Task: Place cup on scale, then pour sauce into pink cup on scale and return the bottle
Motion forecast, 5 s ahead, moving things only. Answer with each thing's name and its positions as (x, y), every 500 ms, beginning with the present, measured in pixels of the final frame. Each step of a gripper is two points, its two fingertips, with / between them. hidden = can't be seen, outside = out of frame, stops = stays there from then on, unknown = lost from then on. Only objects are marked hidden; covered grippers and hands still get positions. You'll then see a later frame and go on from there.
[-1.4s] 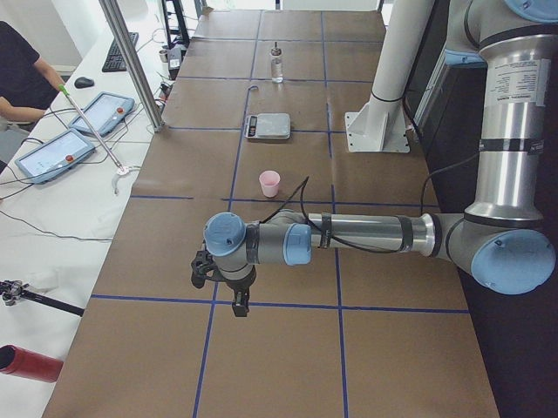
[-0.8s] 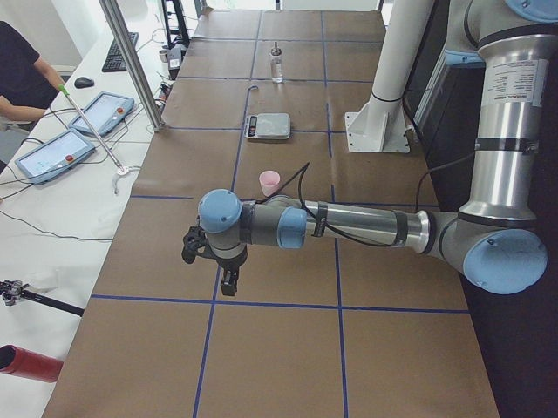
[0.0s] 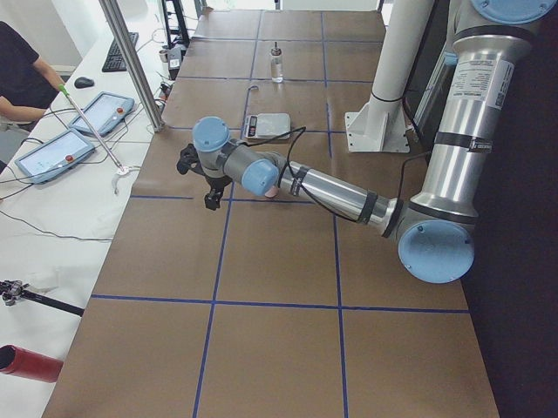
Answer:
pink cup: (269, 183) (269, 183) (269, 183) (269, 183) (269, 182) (269, 181) (269, 171) (268, 145) (266, 119) (266, 110) (267, 114)
robot's left gripper: (217, 208)/(229, 184) (245, 189)/(250, 167) (265, 197)/(266, 177) (271, 198)/(272, 178) (270, 198)/(271, 180) (272, 193)/(273, 186) (273, 175)/(273, 175) (267, 127)/(267, 126) (271, 111)/(271, 111) (272, 116)/(271, 116) (273, 120)/(272, 119)

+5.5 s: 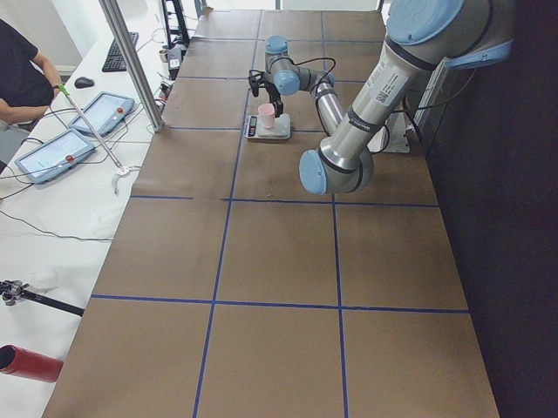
robot's left gripper: (277, 117)/(273, 104) (262, 103)/(258, 86) (248, 106)/(246, 87) (244, 110)/(243, 91) (245, 119)/(245, 101) (242, 126)/(243, 108) (242, 128)/(243, 111) (241, 130)/(242, 113) (241, 130)/(242, 112) (240, 131)/(242, 113) (229, 151)/(237, 135)
robot's right gripper: outside outside (284, 13)/(285, 6) (294, 33)/(294, 26) (290, 50)/(290, 41) (283, 65)/(283, 55) (278, 72)/(278, 61) (275, 75)/(275, 63) (273, 73)/(273, 65) (271, 69)/(270, 60) (265, 72)/(263, 60)

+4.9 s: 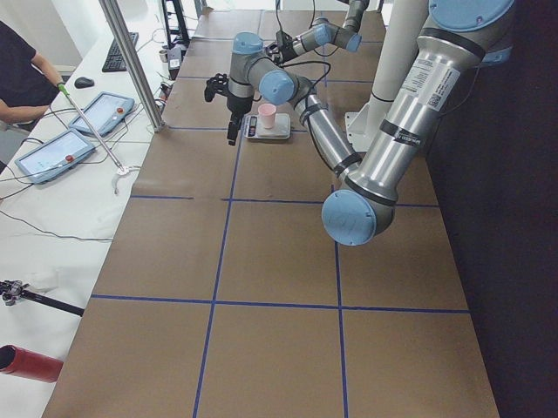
clear glass sauce bottle: (273, 59) (268, 61) (262, 70) stops
robot's left gripper: (232, 146)/(238, 129) (214, 183)/(229, 167) (206, 214)/(224, 197) (207, 222)/(224, 204) (203, 230)/(220, 212) (202, 233)/(219, 215) (201, 233)/(219, 215) (203, 229)/(220, 210) stops
robot's right gripper: (265, 72)/(263, 60) (266, 74)/(263, 60) (260, 79)/(257, 65) (256, 78)/(253, 66) (254, 72)/(252, 62) (254, 70)/(252, 61) (255, 71)/(253, 62) (257, 79)/(254, 68) (258, 84)/(255, 72) (259, 88)/(256, 73) (258, 83)/(257, 70)

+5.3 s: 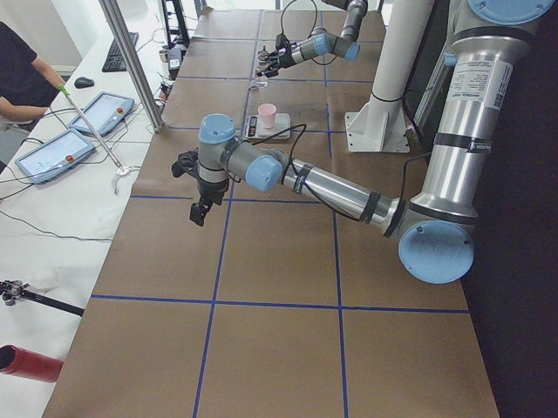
clear glass sauce bottle: (262, 68) (266, 62) (269, 59) (272, 60) (274, 63) stops
robot's left gripper: (200, 224)/(218, 205) (201, 223)/(218, 204) (203, 229)/(219, 209) (206, 241)/(222, 220) (209, 248)/(224, 227) stops
robot's right gripper: (259, 76)/(260, 67) (264, 65)/(266, 58) (266, 64)/(270, 58) (269, 65)/(272, 59) (271, 69)/(274, 63) (271, 69)/(275, 63) (271, 70)/(274, 64) (271, 71)/(276, 62) (275, 68)/(279, 58) (290, 61)/(292, 49) (294, 43)/(295, 33)

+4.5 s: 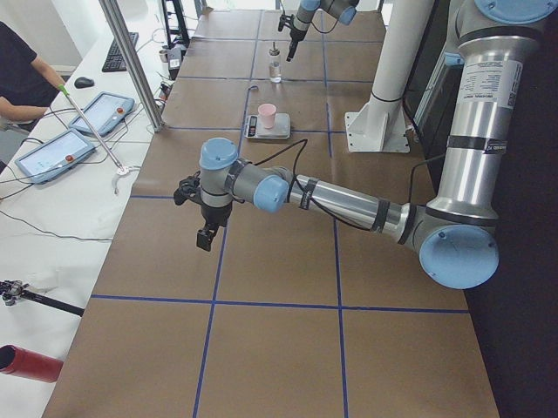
robot's left gripper: (207, 249)/(222, 227) (207, 249)/(222, 227) (208, 249)/(223, 227) (207, 264)/(223, 240) (216, 308)/(230, 278) (216, 313)/(229, 283) (216, 314)/(229, 283) (217, 315)/(230, 284) (218, 314)/(226, 282) (218, 313)/(226, 281) (215, 304)/(225, 273)
robot's right gripper: (290, 61)/(292, 49) (294, 43)/(295, 33) (285, 16)/(282, 9) outside outside (281, 5)/outside (277, 7)/(276, 1) stops

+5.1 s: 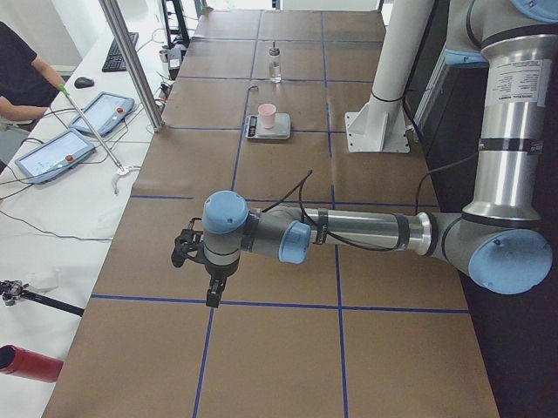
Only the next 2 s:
robot's left gripper: (215, 302)/(225, 271) (224, 295)/(233, 265) (231, 296)/(237, 266) (227, 294)/(236, 264) (225, 295)/(235, 265)

